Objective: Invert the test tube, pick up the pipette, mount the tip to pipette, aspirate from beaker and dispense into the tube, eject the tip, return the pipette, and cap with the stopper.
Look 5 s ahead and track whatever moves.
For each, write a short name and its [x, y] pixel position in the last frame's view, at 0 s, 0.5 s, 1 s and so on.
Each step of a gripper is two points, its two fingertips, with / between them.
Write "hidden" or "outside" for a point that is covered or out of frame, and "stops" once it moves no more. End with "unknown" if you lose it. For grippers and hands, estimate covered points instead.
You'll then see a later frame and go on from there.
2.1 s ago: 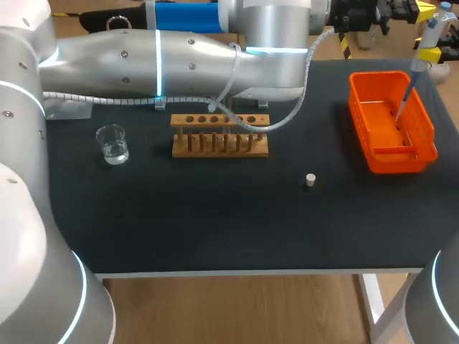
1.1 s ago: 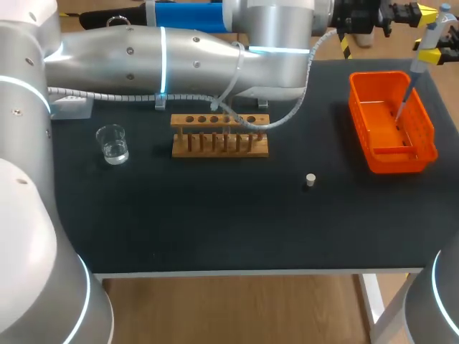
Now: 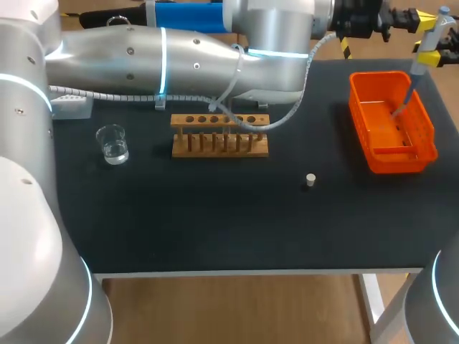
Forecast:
grey and blue pipette: [427, 52] [427, 50] [427, 49] [427, 48] [427, 48] [427, 48] [427, 48] [427, 48] [427, 48] [427, 48] [411, 58]
robot's left gripper: [437, 20]/[437, 20] [437, 19]/[437, 19] [442, 6]/[442, 6] outside/[424, 5] [364, 3]/[376, 31] [308, 38]/[317, 71] [270, 61]/[279, 92] [256, 69]/[264, 98] stops
robot's right gripper: [416, 55]/[412, 48] [416, 54]/[412, 47] [416, 52]/[412, 45] [416, 52]/[412, 45] [416, 52]/[412, 45] [416, 52]/[412, 45] [416, 52]/[412, 45] [416, 52]/[412, 45] [416, 52]/[412, 45] [416, 52]/[412, 45] [403, 61]/[398, 55]

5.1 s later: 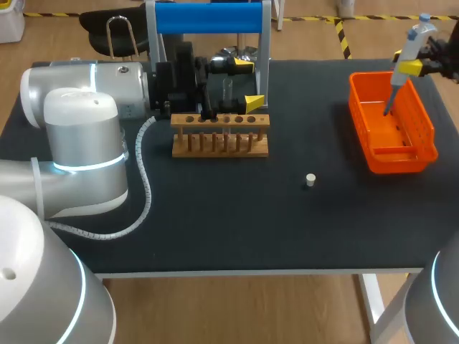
grey and blue pipette: [407, 60] [368, 80] [330, 86] [297, 91] [281, 93] [265, 94] [254, 95] stops
robot's left gripper: [255, 68]/[264, 96] [255, 68]/[264, 96] [255, 68]/[264, 96] [255, 68]/[264, 96] [255, 68]/[264, 96] [255, 69]/[263, 95] [256, 71]/[262, 92] [257, 75]/[261, 88] stops
robot's right gripper: [396, 66]/[391, 59] [354, 87]/[350, 80] [312, 98]/[309, 91] [284, 99]/[279, 91] [262, 101]/[257, 93] [249, 103]/[244, 95] [243, 105]/[239, 97] [240, 104]/[236, 96] [240, 105]/[236, 97] [247, 111]/[236, 91] [277, 96]/[267, 70]

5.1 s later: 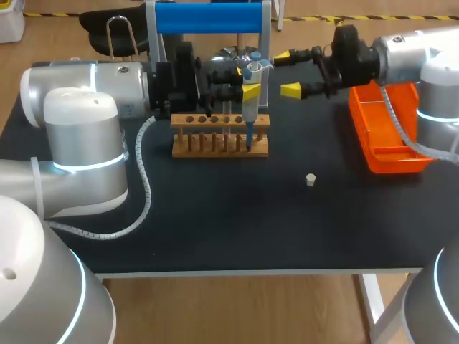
grey and blue pipette: [251, 97] [251, 97] [251, 97] [251, 97] [251, 97] [251, 97] [246, 95] [218, 85] [180, 67] [166, 52] [168, 45]
robot's left gripper: [258, 78]/[260, 86] [258, 78]/[260, 86] [258, 78]/[260, 86] [258, 78]/[260, 86] [258, 78]/[260, 86] [258, 78]/[260, 86] [258, 78]/[260, 86] [222, 66]/[227, 74] [175, 48]/[181, 55] [163, 30]/[171, 35] [164, 21]/[173, 25]
robot's right gripper: [278, 89]/[270, 64] [249, 53]/[253, 33] [233, 43]/[240, 22] stops

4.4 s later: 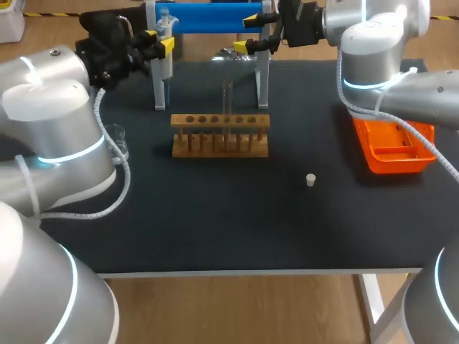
grey and blue pipette: [166, 53] [168, 46] [170, 40] [172, 34] [173, 32] [175, 30] stops
robot's left gripper: [165, 34]/[172, 39] [164, 23]/[172, 27] [166, 16]/[175, 19] [170, 13]/[179, 15] [170, 12]/[179, 13] [169, 13]/[178, 14] [173, 9]/[182, 10] [174, 10]/[183, 11] [173, 10]/[182, 11] [173, 13]/[182, 13] [174, 16]/[183, 16]

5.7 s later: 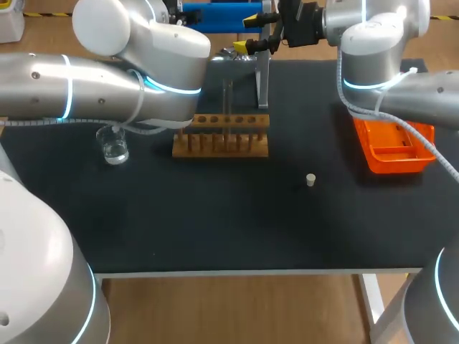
robot's left gripper: [166, 11]/[196, 12] outside/[204, 2] [182, 7]/[213, 19] [189, 45]/[210, 65] [196, 63]/[205, 85] [211, 67]/[216, 89] [222, 72]/[227, 95] [229, 80]/[235, 102] [234, 86]/[239, 109] [238, 90]/[243, 113] [238, 94]/[243, 116]

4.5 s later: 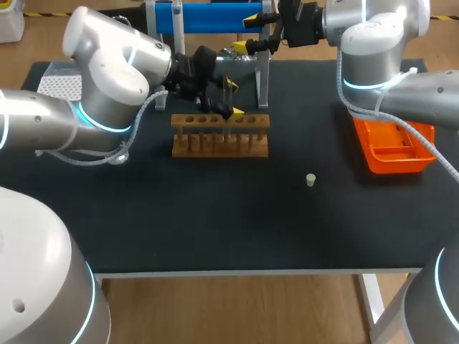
robot's right gripper: [232, 46]/[241, 25] [232, 46]/[241, 25] [232, 46]/[241, 25] [232, 46]/[241, 25] [232, 46]/[241, 25] [252, 58]/[261, 35] [298, 98]/[308, 74] [328, 141]/[338, 117] [327, 175]/[339, 149] [314, 188]/[327, 163] [305, 186]/[317, 165]

